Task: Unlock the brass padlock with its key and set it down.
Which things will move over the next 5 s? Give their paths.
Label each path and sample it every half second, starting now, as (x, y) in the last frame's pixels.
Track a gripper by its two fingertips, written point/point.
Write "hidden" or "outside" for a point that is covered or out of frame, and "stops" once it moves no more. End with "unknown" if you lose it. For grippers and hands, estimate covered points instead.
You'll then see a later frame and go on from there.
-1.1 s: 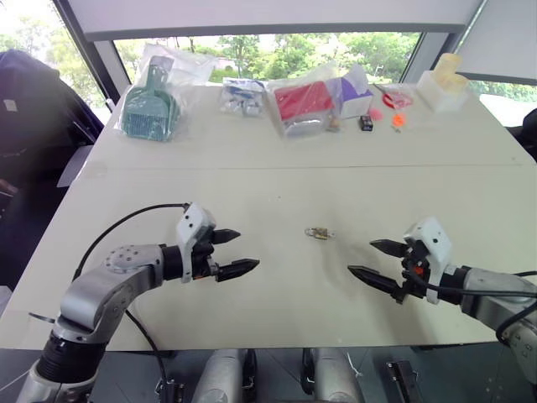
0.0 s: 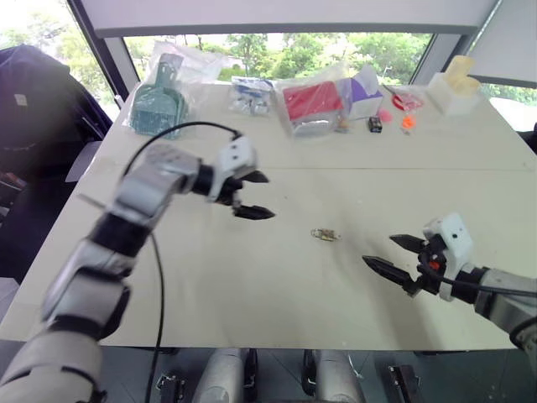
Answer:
brass padlock: (324, 234) (322, 234) (323, 234) (322, 233) (296, 199) (311, 187) (311, 188) (311, 188) (313, 180) (315, 172) (316, 168)
small metal key: (337, 237) (336, 236) (337, 237) (336, 236) (310, 197) (327, 183) (326, 185) hidden hidden hidden (332, 166)
left gripper: (276, 215)/(270, 181) (308, 235)/(308, 202) (326, 249)/(327, 220) (330, 240)/(329, 228) (304, 207)/(305, 194) (319, 196)/(322, 179) (320, 196)/(321, 179) (320, 195)/(321, 179) (322, 186)/(323, 170) (324, 177)/(325, 161) (326, 174)/(326, 156)
right gripper: (362, 257)/(388, 237) (356, 256)/(387, 241) (350, 256)/(384, 243) (344, 253)/(378, 242) (314, 196)/(341, 193) (316, 182)/(333, 183) (321, 181)/(325, 180) (316, 179)/(321, 177) (322, 168)/(325, 166) (327, 158)/(329, 155) (333, 155)/(337, 151)

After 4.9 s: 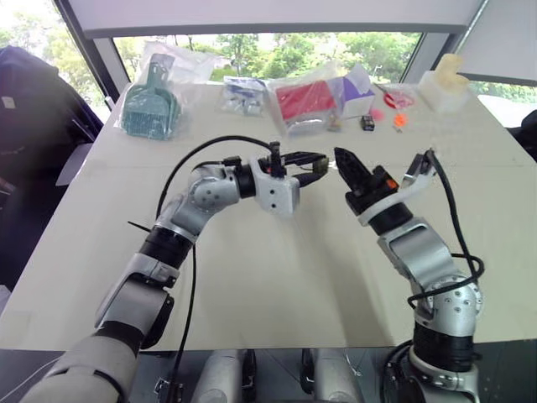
brass padlock: (316, 167) (312, 170) (322, 173) (323, 174) (324, 177) (323, 179) (324, 178) (321, 178) (317, 186) (313, 201) (310, 216)
left gripper: (326, 173)/(327, 155) (322, 177)/(322, 160) (330, 183)/(336, 162) (331, 186)/(336, 164) (319, 179)/(311, 140) (319, 177)/(309, 135) (320, 181)/(311, 140) (317, 184)/(309, 144) (311, 189)/(303, 151) (296, 216)/(287, 181) (281, 243)/(270, 212)
right gripper: (334, 151)/(336, 147) (327, 170)/(345, 169) (320, 173)/(329, 167) (320, 175)/(323, 170) (321, 177)/(324, 173) (320, 179)/(323, 175) (321, 178)/(323, 174) (316, 177)/(319, 174) (313, 184)/(315, 181) (310, 200)/(313, 197) (307, 216)/(310, 212)

